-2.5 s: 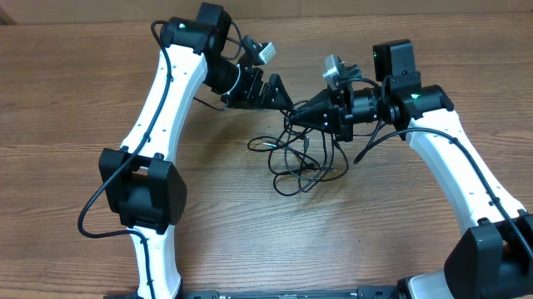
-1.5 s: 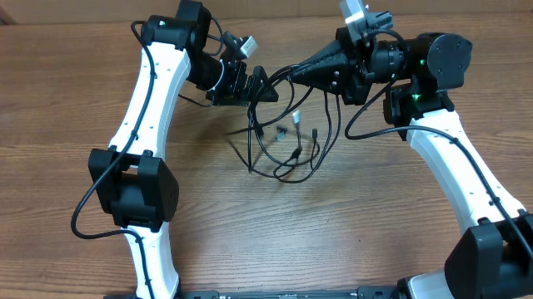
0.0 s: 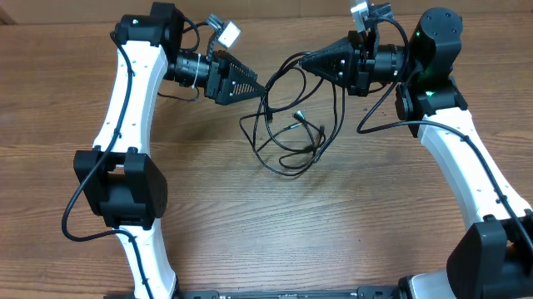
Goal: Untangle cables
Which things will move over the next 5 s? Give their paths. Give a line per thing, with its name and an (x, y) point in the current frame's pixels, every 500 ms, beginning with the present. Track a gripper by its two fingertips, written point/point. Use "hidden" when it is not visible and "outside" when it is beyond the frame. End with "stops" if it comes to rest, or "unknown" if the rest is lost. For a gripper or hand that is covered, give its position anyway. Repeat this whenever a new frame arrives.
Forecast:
long black cable with silver plugs: (288, 125) (288, 125) (286, 123) (262, 112) (260, 115) (262, 135) (266, 136) (267, 137) (269, 135) (272, 132) (275, 129)
short black cable: (303, 113) (304, 111) (304, 111) (279, 98) (273, 96) (293, 118) (296, 123) (294, 127) (297, 126) (299, 122) (301, 119)
robot's left gripper: (257, 77)/(264, 90) (272, 81)/(275, 104) (274, 91)/(274, 91) (234, 67)/(234, 67) (224, 69)/(224, 69) (245, 100)/(245, 100) (257, 108)/(257, 108) (262, 103)/(262, 104) (257, 89)/(262, 114) (256, 86)/(262, 106) (264, 97)/(266, 103)
robot's right gripper: (304, 63)/(304, 63) (304, 62)/(304, 62) (304, 65)/(304, 65) (304, 83)/(306, 81) (306, 83)/(312, 80) (297, 95)/(301, 81) (284, 111)/(295, 88) (282, 109)/(283, 107) (291, 102)/(291, 102) (298, 96)/(298, 95) (298, 96)/(298, 96)

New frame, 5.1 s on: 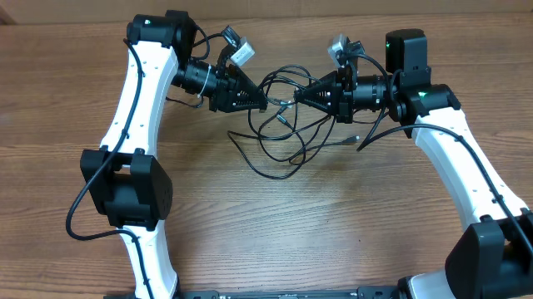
long black cable with silver plugs: (276, 129) (272, 133) (272, 136) (272, 138) (271, 138) (269, 138) (271, 139) stops
short black cable: (301, 118) (305, 124) (307, 132) (309, 138) (310, 138) (309, 138) (308, 136) (307, 132) (310, 126) stops
robot's left gripper: (265, 99)/(265, 101) (264, 101)/(264, 101) (254, 113)/(254, 113) (257, 115)/(257, 116) (258, 116)/(258, 116) (258, 115)/(258, 115) (258, 115)/(258, 115) (260, 112)/(260, 113) (263, 101)/(267, 117) (282, 90)/(284, 114) (288, 95)/(288, 96)
robot's right gripper: (298, 96)/(298, 96) (296, 108)/(303, 89) (298, 108)/(313, 78) (293, 103)/(302, 70) (292, 110)/(292, 110) (291, 109)/(291, 108) (288, 109)/(288, 109) (290, 90)/(290, 90) (290, 71)/(290, 71) stops

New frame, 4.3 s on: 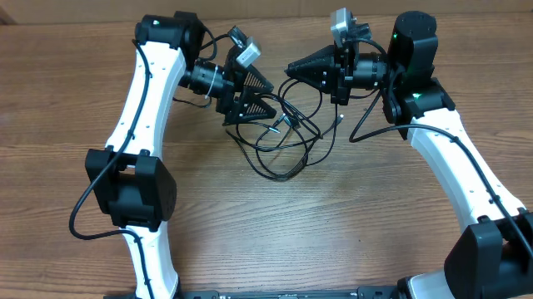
long black cable with silver plugs: (276, 140) (274, 141) (273, 142) (270, 144) (268, 141) (265, 138) (262, 136) stops
short black cable: (311, 123) (311, 123) (311, 123) (312, 131) (312, 131) (308, 127) (304, 126) (303, 124) (301, 123) stops
robot's left gripper: (274, 89)/(277, 113) (287, 90)/(287, 104) (288, 96)/(288, 96) (287, 98)/(287, 98) (282, 93)/(282, 94) (277, 81)/(277, 81) (277, 78)/(277, 78) (278, 76)/(278, 76) (283, 78)/(283, 78) (285, 79)/(285, 79) (280, 73)/(280, 73)
robot's right gripper: (290, 70)/(290, 70) (290, 71)/(290, 71) (290, 71)/(290, 71) (293, 81)/(299, 69) (293, 113)/(304, 93) (281, 127)/(288, 109) (285, 117)/(285, 116) (281, 128)/(289, 108) (282, 121)/(286, 110) (283, 116)/(283, 115) (287, 117)/(287, 116)

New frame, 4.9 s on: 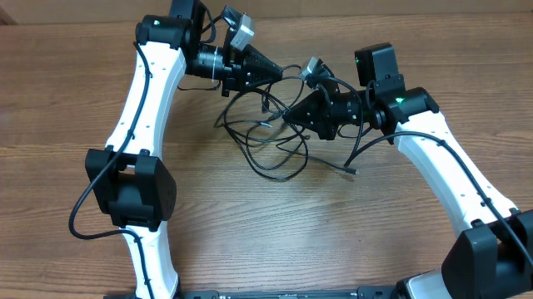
long black cable with silver plugs: (264, 135) (262, 126) (270, 131) (274, 132) (273, 132) (272, 131) (271, 127) (271, 127) (271, 128) (273, 125) (274, 121)
short black cable: (301, 120) (300, 115) (296, 112) (291, 117) (283, 121) (292, 123) (299, 118) (303, 96) (306, 71) (316, 59) (338, 51)
robot's left gripper: (282, 72)/(282, 74) (276, 55)/(276, 55) (273, 54)/(273, 53) (252, 67)/(252, 67) (191, 93)/(200, 88) (167, 104)/(204, 86) stops
robot's right gripper: (286, 117)/(286, 117) (289, 116)/(289, 115) (305, 112)/(305, 112) (306, 112)/(306, 111) (305, 111)/(306, 111) (305, 111)/(306, 111) (301, 94)/(302, 94) (300, 80)/(300, 80) (304, 51)/(304, 50) outside outside

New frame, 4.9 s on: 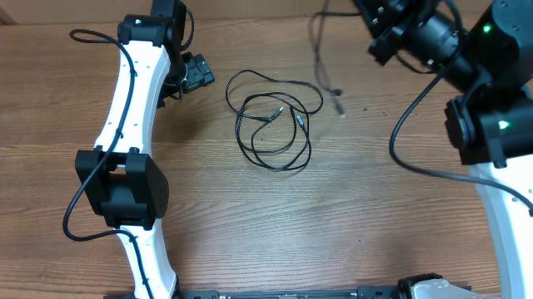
short black cable: (326, 51) (383, 48) (415, 46) (406, 46) (365, 36) (416, 51) (478, 72) (489, 80) (487, 87) (485, 96) (484, 97)
robot's right gripper: outside outside outside outside outside outside outside (497, 73)/(531, 85) (464, 82)/(474, 104) (473, 64)/(466, 96) (469, 75)/(465, 109)

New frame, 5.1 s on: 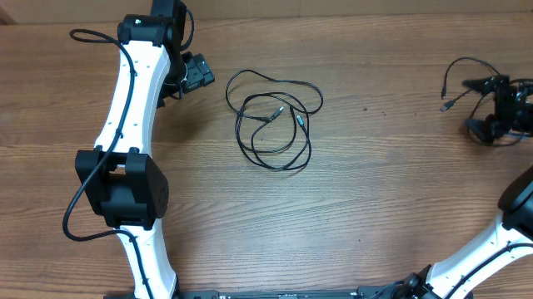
short black cable: (484, 97) (482, 96) (481, 95) (480, 92) (481, 85) (481, 79) stops
robot's right gripper: (464, 84)/(466, 117) (467, 125)/(492, 153) (456, 125)/(487, 147) (457, 126)/(491, 146) (458, 130)/(492, 148) (476, 97)/(510, 114) (483, 83)/(516, 98) (467, 103)/(503, 113) (478, 77)/(519, 87) (363, 64)/(395, 59) (303, 99)/(329, 83)

